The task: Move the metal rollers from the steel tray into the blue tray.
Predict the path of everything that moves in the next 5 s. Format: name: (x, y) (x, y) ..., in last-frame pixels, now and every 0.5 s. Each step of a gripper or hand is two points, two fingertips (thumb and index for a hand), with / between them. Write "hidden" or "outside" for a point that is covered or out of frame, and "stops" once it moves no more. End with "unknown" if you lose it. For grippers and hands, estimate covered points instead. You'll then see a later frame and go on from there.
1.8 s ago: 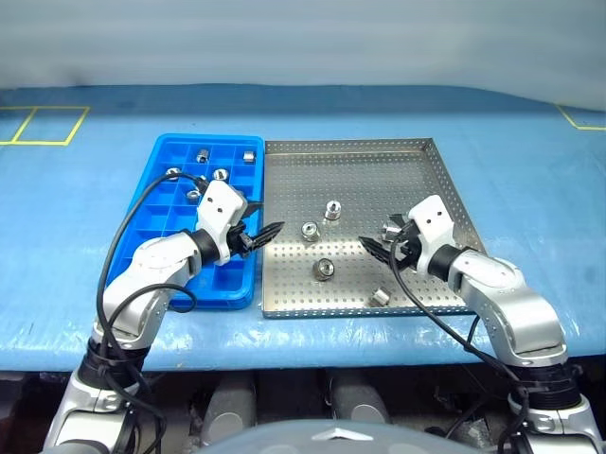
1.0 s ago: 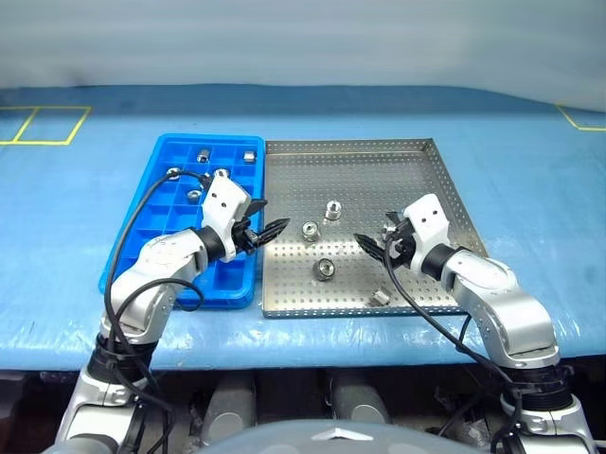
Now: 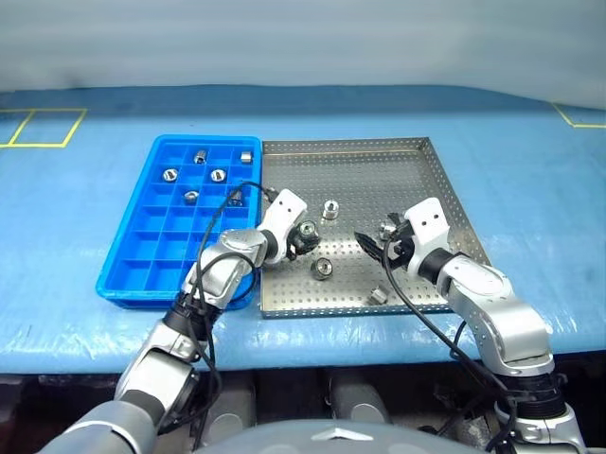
metal roller: (308, 230) (308, 226) (305, 219) (251, 205) (193, 207) (170, 217) hidden (148, 221) (156, 217) (165, 213) (170, 210)
metal roller: (322, 269) (321, 268) (321, 268) (322, 268) (326, 269) (330, 270) (327, 269) (318, 267) (252, 254) (186, 241) (148, 238)
metal roller: (330, 209) (330, 209) (329, 209) (331, 210) (336, 210) (341, 211) (336, 210) (326, 208) (333, 209) (341, 210) (345, 211)
metal roller: hidden hidden hidden (424, 255) (428, 257) (432, 259) (427, 257) (415, 253) (423, 257) (431, 260) (435, 262)
metal roller: (379, 295) (378, 294) (378, 294) (379, 295) (384, 297) (388, 298) (385, 296) (376, 292) (381, 295) (387, 298) (390, 300)
left gripper: (301, 223)/(319, 236) (303, 221)/(319, 232) (301, 214)/(316, 225) (244, 200)/(263, 208) (185, 203)/(204, 208) (171, 202)/(193, 204) (228, 208)/(253, 215) (312, 259)/(326, 278) (245, 248)/(261, 262) (178, 237)/(196, 246) (150, 231)/(171, 238)
right gripper: (387, 215)/(354, 233) (385, 211)/(351, 229) (377, 214)/(344, 234) (356, 222)/(326, 247) (347, 222)/(319, 248) (352, 218)/(323, 241) (373, 218)/(341, 238) (403, 220)/(366, 236) (381, 221)/(348, 241) (358, 222)/(329, 246) (343, 221)/(317, 247)
human hand: outside outside outside outside outside outside outside (587, 305)/(571, 286) (591, 315)/(573, 293) (596, 325)/(575, 300) (598, 331)/(575, 304)

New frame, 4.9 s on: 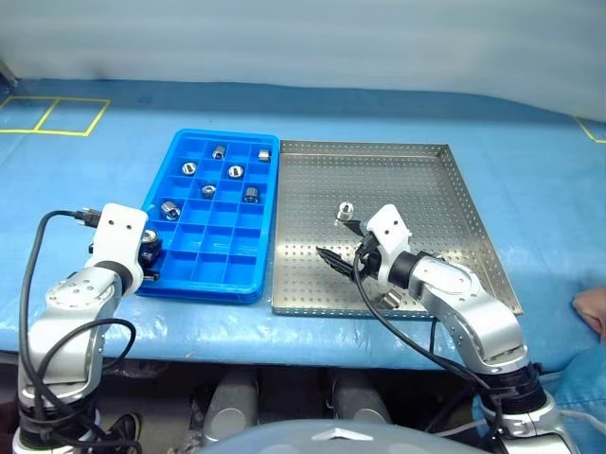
metal roller: (170, 210) (169, 210) (169, 211) (152, 219) (143, 223) (143, 223) (144, 223) (143, 225) (138, 227) (140, 226) (156, 217)
metal roller: (148, 238) hidden hidden (131, 279) (123, 285) (123, 285) (124, 284) (123, 286) (119, 289) (116, 291) hidden
metal roller: (346, 211) (344, 211) (343, 211) (330, 208) (330, 213) (344, 252) (348, 254) (343, 251) (332, 241) (289, 225) (210, 228)
metal roller: hidden hidden hidden hidden (382, 226) (382, 226) (384, 218) (381, 204) (377, 201) (383, 210) (398, 216)
metal roller: (436, 262) (434, 262) (433, 261) (424, 256) hidden hidden hidden hidden hidden hidden (424, 257)
metal roller: (390, 300) (390, 299) (389, 299) (380, 293) (375, 290) stops
left gripper: (139, 236)/(160, 242) (192, 211)/(216, 222) (245, 187)/(272, 201) (306, 191)/(327, 201) (312, 195)/(329, 209) (311, 194)/(330, 208) (322, 215)/(337, 233) (335, 232)/(348, 254) (338, 230)/(352, 249) (294, 215)/(311, 230) (206, 218)/(231, 227)
right gripper: (342, 221)/(316, 248) (347, 221)/(320, 246) (352, 221)/(323, 244) (361, 226)/(329, 252) (364, 228)/(332, 252) (364, 228)/(332, 251) (377, 238)/(345, 261) (387, 247)/(355, 270) (388, 246)/(355, 269) (373, 243)/(342, 268) (344, 243)/(318, 272)
human hand: (598, 331)/(576, 305) (595, 331)/(574, 302) (591, 330)/(573, 299) (376, 190)/(368, 182) (337, 221)/(319, 206) (371, 229)/(350, 227) (497, 231)/(475, 215) (504, 218)/(488, 203) (419, 194)/(410, 186) (419, 215)/(408, 205) (488, 224)/(486, 220)

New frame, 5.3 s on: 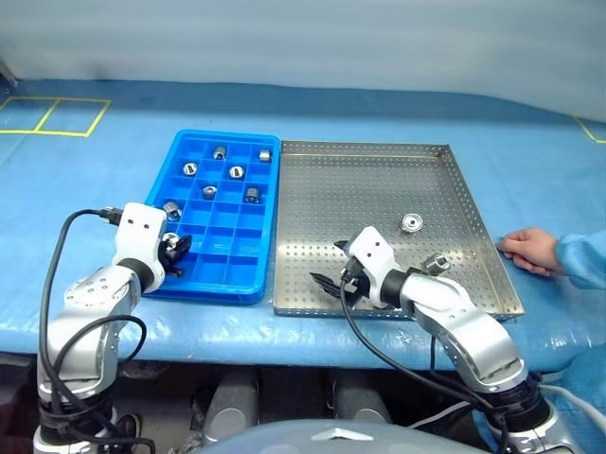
metal roller: (171, 210) hidden hidden hidden (157, 218) (157, 218) (153, 219) hidden hidden (177, 207) (169, 212)
metal roller: (170, 241) (193, 231) (189, 235) (184, 239) (179, 244) (179, 244) hidden (179, 244) (189, 240) (197, 236) (190, 239)
metal roller: (411, 223) (404, 219) (403, 219) (403, 220) (403, 220) (413, 215) (329, 199) (262, 201) (238, 209) (228, 217) hidden
metal roller: (436, 265) (433, 263) hidden hidden hidden hidden hidden (427, 261) (436, 268) (445, 274) hidden
left gripper: (164, 234)/(190, 237) (187, 223)/(211, 226) (219, 223)/(243, 232) (259, 223)/(283, 240) (298, 222)/(323, 248) (294, 226)/(318, 252) (235, 201)/(259, 222) (189, 223)/(219, 244) (174, 227)/(207, 242) (156, 221)/(192, 231) (253, 207)/(282, 224)
right gripper: (334, 243)/(310, 273) (335, 242)/(312, 271) (358, 232)/(334, 257) (382, 220)/(361, 240) (407, 207)/(388, 222) (418, 204)/(399, 216) (341, 194)/(317, 200) (271, 194)/(252, 206) (248, 194)/(227, 210) (241, 192)/(218, 215) (330, 193)/(300, 211)
human hand: (500, 246)/(501, 242) (495, 243)/(498, 237) (491, 240)/(495, 235) (486, 237)/(491, 232) (482, 234)/(487, 229) (482, 234)/(487, 229) (478, 232)/(483, 227) (483, 235)/(488, 230) (495, 244)/(500, 239) (507, 253)/(511, 248) (499, 246)/(503, 242)

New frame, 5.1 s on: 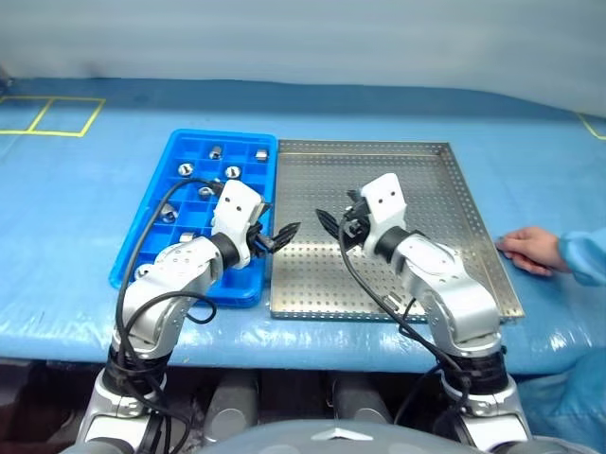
metal roller: (168, 213) (150, 221) (150, 221) (151, 220) (152, 220) (154, 219) (155, 219) (156, 218) (153, 219) (170, 211) (169, 211)
metal roller: (145, 272) (131, 284) (131, 284) (132, 284) hidden hidden hidden hidden hidden (150, 271) hidden
metal roller: (188, 239) (172, 247) (173, 247) (173, 247) hidden hidden hidden hidden hidden (185, 240) (189, 238)
metal roller: hidden (203, 225) (203, 225) (204, 225) hidden hidden hidden hidden hidden (215, 221) (220, 220)
metal roller: hidden (426, 255) (424, 253) (415, 250) (374, 243) (334, 236) (329, 234) (333, 232) (314, 220) (224, 252) (200, 275)
metal roller: (391, 302) (378, 295) (378, 295) (379, 295) (380, 296) (380, 296) (381, 296) (381, 297) (379, 296) (388, 300) (387, 270)
left gripper: (273, 204)/(300, 223) (318, 222)/(342, 249) (314, 224)/(338, 250) (304, 223)/(327, 248) (276, 213)/(300, 236) (248, 203)/(273, 224) (242, 202)/(269, 223) (246, 207)/(274, 229) (223, 212)/(252, 231) (169, 219)/(202, 234) (167, 226)/(201, 240)
right gripper: (347, 193)/(316, 210) (426, 236)/(403, 246) (428, 238)/(407, 252) (424, 238)/(404, 251) (407, 234)/(384, 245) (389, 231)/(364, 238) (361, 224)/(335, 235) (346, 223)/(328, 235) (324, 212)/(304, 224) (235, 244)/(214, 260) (210, 264)/(190, 283)
human hand: (498, 245)/(502, 240) (458, 193)/(462, 197) (429, 218)/(417, 219) (424, 235)/(405, 237) (426, 197)/(416, 197) (428, 159)/(427, 157) (502, 208)/(500, 204) (526, 255)/(528, 244) (526, 258)/(528, 248) (458, 285)/(442, 279) (403, 272)/(380, 264)

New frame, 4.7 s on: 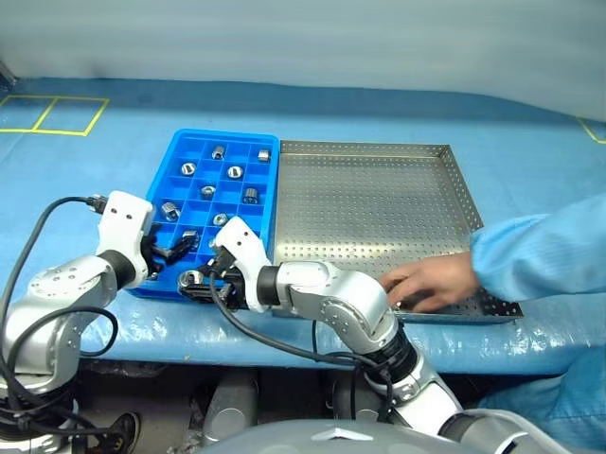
metal roller: (170, 211) (169, 212) (165, 213) (161, 215) (154, 219) (151, 220) hidden hidden hidden (167, 213) (158, 217)
metal roller: (150, 271) hidden hidden hidden (134, 281) hidden hidden hidden hidden hidden (129, 284)
metal roller: (190, 237) (189, 238) (186, 240) (183, 241) (176, 245) hidden hidden hidden hidden hidden (173, 246)
metal roller: (221, 219) (219, 220) (216, 221) (213, 222) (206, 224) hidden hidden hidden (361, 236) hidden (364, 237)
metal roller: (190, 280) (206, 272) hidden hidden hidden (200, 275) (203, 274) (206, 272) (209, 270) (211, 270) hidden
metal roller: (395, 302) (381, 249) (375, 238) (371, 238) (367, 233) (349, 215) (316, 221) (280, 233) (243, 245) (245, 244) hidden
left gripper: (159, 223)/(194, 237) (172, 227)/(205, 242) (221, 223)/(250, 240) (278, 218)/(304, 236) (286, 220)/(310, 240) (259, 211)/(284, 230) (238, 209)/(265, 226) (221, 209)/(249, 225) (205, 209)/(234, 224) (224, 208)/(252, 225) (276, 213)/(301, 234)
right gripper: (202, 270)/(180, 288) (216, 259)/(197, 279) (294, 227)/(273, 241) (388, 190)/(363, 197) (374, 214)/(350, 228) (358, 207)/(336, 220) (329, 210)/(308, 223) (297, 218)/(275, 232) (265, 225)/(243, 240) (313, 211)/(292, 224) (356, 212)/(336, 224)
human hand: (414, 308)/(386, 302) (396, 248)/(376, 239) (484, 272)/(465, 258) (598, 317)/(580, 296) (592, 311)/(571, 287) (590, 309)/(568, 285) (525, 290)/(505, 269) (445, 268)/(427, 249) (365, 245)/(348, 229) (503, 307)/(481, 277) outside

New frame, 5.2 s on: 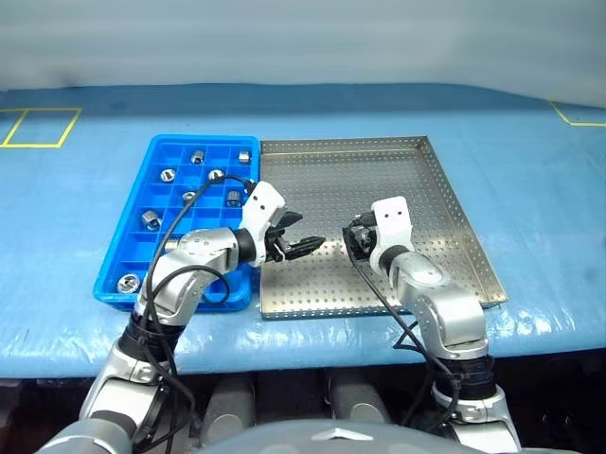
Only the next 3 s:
metal roller: (151, 220) (150, 220) (153, 219) (168, 211) (171, 210) hidden (163, 215)
metal roller: (173, 246) (173, 246) hidden (188, 238) (192, 236) hidden hidden
metal roller: (364, 237) (351, 220) (305, 202) (230, 212) (231, 215) (228, 219) hidden
metal roller: hidden hidden (200, 276) (213, 270) (217, 268) (218, 267) (208, 271)
left gripper: (303, 217)/(326, 239) (284, 221)/(307, 242) (244, 219)/(269, 237) (199, 226)/(229, 239) (208, 226)/(238, 240) (230, 218)/(259, 233) (237, 207)/(264, 223)
right gripper: (365, 219)/(345, 231) (357, 208)/(337, 223) (315, 196)/(296, 210) (241, 206)/(221, 222) (253, 197)/(230, 211) (312, 170)/(280, 186) (369, 214)/(337, 236)

